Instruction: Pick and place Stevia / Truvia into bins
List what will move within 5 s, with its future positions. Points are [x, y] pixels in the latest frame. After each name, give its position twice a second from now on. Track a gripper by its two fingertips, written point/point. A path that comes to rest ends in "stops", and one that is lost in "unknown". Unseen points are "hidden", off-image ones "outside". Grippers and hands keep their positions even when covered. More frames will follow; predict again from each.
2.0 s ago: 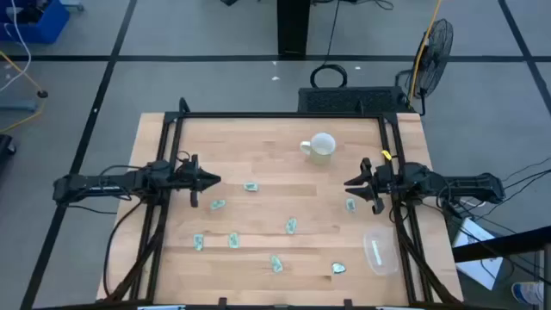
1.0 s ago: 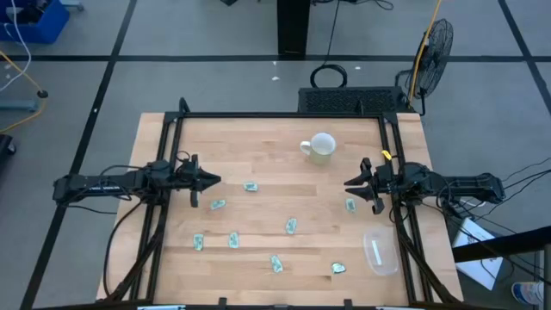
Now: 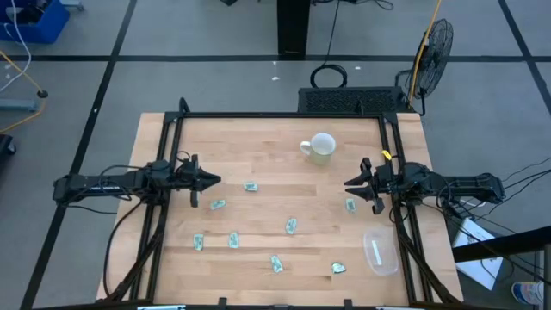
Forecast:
robot's left gripper: [221, 179]/[221, 181] [221, 179]/[221, 181] [221, 179]/[221, 181] [218, 165]/[219, 167] [217, 161]/[217, 163] [219, 164]/[220, 165] [224, 162]/[225, 164] [233, 182]/[233, 184] [242, 185]/[242, 187] [244, 188]/[245, 190] [247, 183]/[249, 191]
robot's right gripper: [344, 191]/[343, 187] [344, 191]/[343, 187] [344, 191]/[343, 187] [344, 191]/[343, 187] [344, 191]/[343, 187] [344, 191]/[343, 187] [344, 191]/[343, 187] [344, 191]/[343, 187] [344, 191]/[343, 186] [346, 188]/[345, 183] [344, 178]/[344, 172]

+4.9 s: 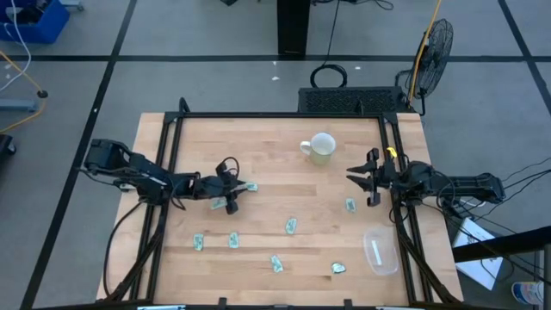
green sweetener packet: [251, 186] [251, 186] [251, 186] [254, 185] [257, 184] [259, 183] [260, 182] [269, 183] [282, 183] [288, 185] [291, 188]
robot's left gripper: [246, 184]/[248, 190] [245, 182]/[247, 190] [244, 185]/[246, 191] [250, 185]/[251, 188] [250, 183]/[251, 185] [252, 182]/[255, 189] [254, 181]/[256, 187] [263, 180]/[263, 181] [279, 183]/[279, 183] [284, 187]/[284, 187] [286, 187]/[286, 188]
robot's right gripper: [345, 178]/[345, 172] [349, 173]/[352, 161] [344, 161]/[349, 149] [345, 160]/[350, 148] [345, 160]/[350, 148] [345, 160]/[350, 148] [344, 160]/[350, 148] [327, 173]/[330, 160] [296, 190]/[295, 178] [290, 188]/[290, 178] [289, 188]/[288, 183]

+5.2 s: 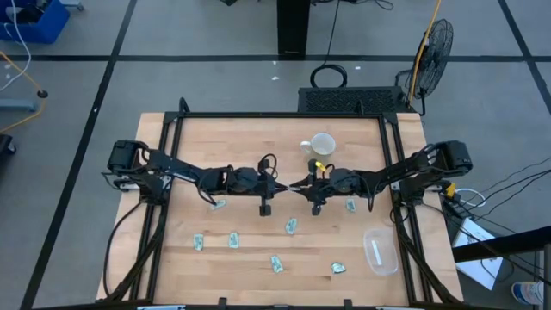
green sweetener packet: [293, 189] [300, 186] [308, 183] hidden hidden hidden hidden hidden [374, 246] stops
robot's left gripper: [287, 188]/[287, 189] [287, 187]/[287, 190] [284, 185]/[284, 190] [276, 179]/[277, 184] stops
robot's right gripper: [289, 187]/[289, 185] [289, 186]/[289, 186] [301, 179]/[301, 178] [331, 220]/[331, 220] [380, 236]/[380, 236] [379, 244]/[380, 242] [365, 257]/[366, 255] [347, 217]/[348, 214] [344, 217]/[344, 210] [349, 211]/[349, 205] [350, 210]/[350, 209]

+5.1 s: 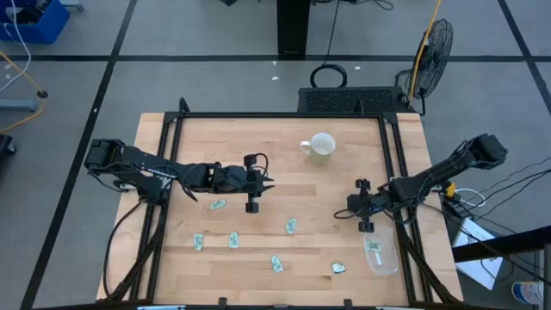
robot's left gripper: [274, 180]/[274, 185] [273, 180]/[274, 185] [274, 180]/[274, 185] [275, 174]/[276, 179] [274, 161]/[275, 166] [271, 150]/[273, 154] [269, 145]/[271, 150] stops
robot's right gripper: [349, 210]/[349, 210] [353, 235]/[353, 235] [383, 262]/[383, 262] [382, 253]/[384, 250] [379, 249]/[381, 244] [343, 237]/[344, 234] [328, 264]/[328, 260] [336, 264]/[336, 260] [341, 271]/[340, 264] [342, 267]/[342, 261] [344, 266]/[344, 265]

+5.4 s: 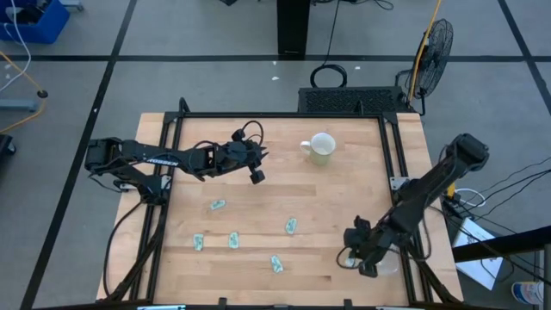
crumpled sweetener packet: [351, 261] [369, 257] hidden hidden hidden [376, 257] stops
robot's left gripper: [266, 148]/[268, 152] [266, 148]/[268, 152] [266, 148]/[268, 152] [266, 148]/[268, 152] [268, 146]/[270, 150] [263, 162]/[264, 167] [236, 180]/[237, 184] [213, 194]/[215, 198] [218, 196]/[219, 200] [222, 192]/[223, 196] [235, 193]/[236, 197]
robot's right gripper: [351, 258]/[351, 258] [374, 250]/[374, 250] [381, 253]/[381, 253] [378, 256]/[378, 253] [375, 257]/[376, 252] [347, 223]/[348, 218] [319, 208]/[320, 201] [316, 195]/[317, 187] [296, 205]/[296, 196] [292, 221]/[291, 214] [289, 222]/[288, 215]

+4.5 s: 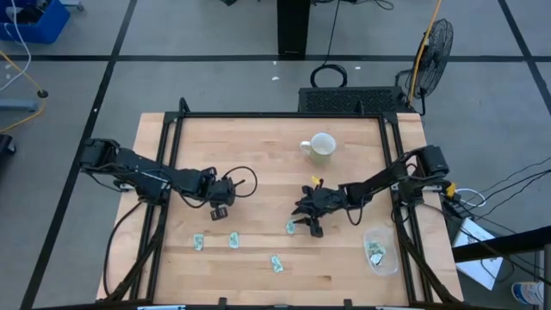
green sweetener packet: [291, 226] [289, 225] [301, 229] [324, 236] [357, 238] hidden hidden hidden [381, 244] stops
robot's left gripper: [222, 192]/[223, 196] [235, 193]/[236, 197] [238, 192]/[239, 197] [239, 191]/[240, 195] [249, 190]/[250, 194] [256, 187]/[257, 192] [258, 179]/[259, 184] [259, 172]/[260, 176] [260, 168]/[261, 172] [254, 174]/[255, 178] [237, 170]/[238, 175]
robot's right gripper: [292, 221]/[291, 214] [289, 222]/[288, 215] [288, 222]/[288, 219] [311, 228]/[311, 228] [360, 234]/[360, 234] [386, 240]/[386, 240] [383, 242]/[385, 240] [372, 231]/[374, 226] [340, 224]/[341, 218] [298, 228]/[297, 219] [277, 230]/[274, 221]

